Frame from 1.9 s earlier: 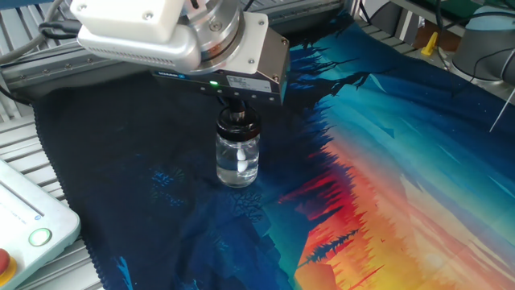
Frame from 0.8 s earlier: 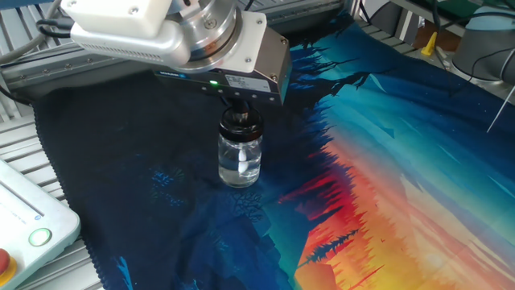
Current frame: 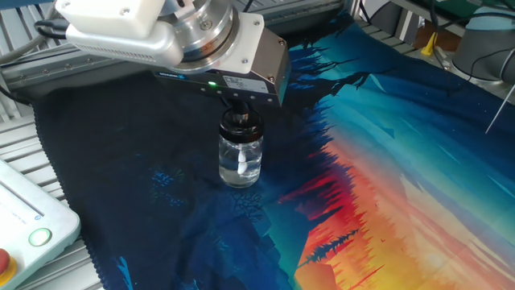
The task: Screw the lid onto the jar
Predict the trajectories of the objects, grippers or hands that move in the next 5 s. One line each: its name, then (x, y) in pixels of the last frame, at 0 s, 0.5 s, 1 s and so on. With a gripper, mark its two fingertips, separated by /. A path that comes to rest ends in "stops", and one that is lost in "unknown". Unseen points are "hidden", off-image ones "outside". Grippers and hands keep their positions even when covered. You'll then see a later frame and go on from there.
robot gripper: (230, 111)/(249, 116) (229, 113)/(248, 117) (229, 113)/(248, 119) (231, 115)/(248, 121) (231, 115)/(248, 122) (230, 114)/(246, 122) (229, 116)/(244, 124) (228, 116)/(241, 125) (225, 115)/(238, 125) (222, 112)/(235, 122) (221, 110)/(234, 120)

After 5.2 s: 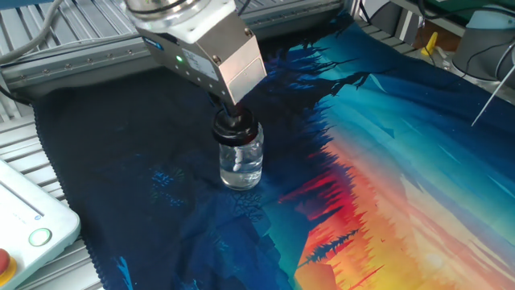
black lid with knob and spoon: (234, 126) (234, 124) (237, 123) (239, 120) (244, 120) (241, 121) (240, 125) stops
robot gripper: (221, 110)/(233, 119) (221, 108)/(233, 118) (223, 106)/(236, 116) (225, 103)/(239, 113) (229, 103)/(244, 113) (226, 103)/(241, 113) (222, 107)/(238, 117) (223, 108)/(238, 118) (224, 107)/(239, 117) (225, 109)/(239, 118) (224, 112)/(239, 122)

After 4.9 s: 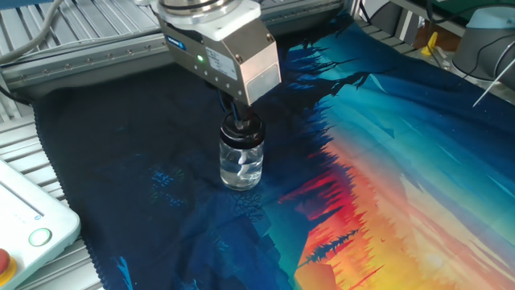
robot gripper: (225, 111)/(240, 121) (218, 115)/(234, 126) (216, 114)/(233, 126) (209, 108)/(231, 122) (196, 97)/(239, 114) (191, 101)/(257, 115) (202, 105)/(263, 118) (219, 109)/(260, 118) (228, 110)/(258, 116) (231, 110)/(253, 114) (230, 111)/(251, 115)

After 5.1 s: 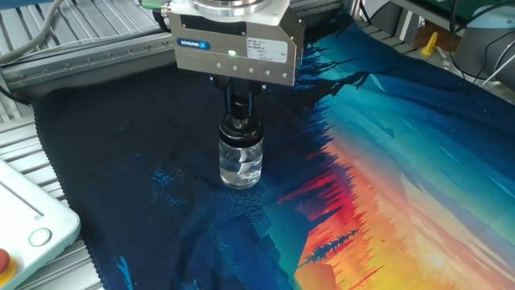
black lid with knob and spoon: (241, 126) (235, 126) (235, 127) (232, 128) (228, 129) (230, 130) (235, 130) (240, 131) stops
robot gripper: (229, 111)/(251, 115) (223, 111)/(244, 116) (222, 111)/(243, 118) (218, 112)/(237, 121) (212, 114)/(228, 124) (214, 114)/(229, 125) (223, 114)/(237, 125) (218, 117)/(242, 133) (220, 116)/(243, 132) (223, 114)/(247, 128) (221, 110)/(247, 127)

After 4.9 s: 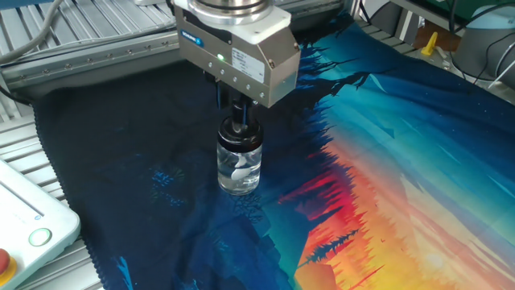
robot gripper: (220, 110)/(245, 126) (225, 114)/(252, 130) (227, 117)/(257, 131) (230, 124)/(265, 131) (232, 132)/(269, 132) (232, 135)/(268, 131) (233, 137)/(267, 131) (229, 136)/(263, 129) (227, 135)/(259, 127) stops

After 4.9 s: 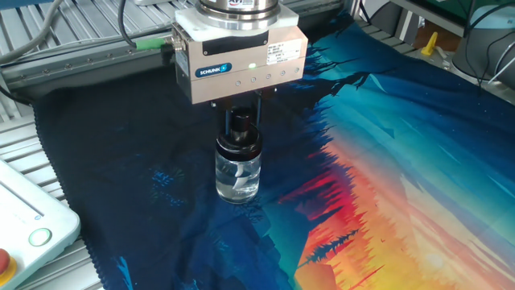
black lid with knob and spoon: (240, 139) (240, 139) (240, 139) (242, 138) (240, 138) (238, 138) (233, 137) (229, 135) (225, 135) stops
clear glass jar: (237, 174) (237, 174) (237, 174) (239, 173) (238, 174) (237, 173) (232, 173) (229, 172) (225, 170) stops
robot gripper: (227, 135)/(258, 126) (229, 135)/(259, 127) (230, 134)/(257, 127) (233, 133)/(255, 127) (231, 133)/(253, 129) (229, 132)/(251, 128) (224, 131)/(247, 128) (219, 128)/(241, 127) (215, 126)/(237, 127) (212, 124)/(235, 126) (210, 125)/(234, 128)

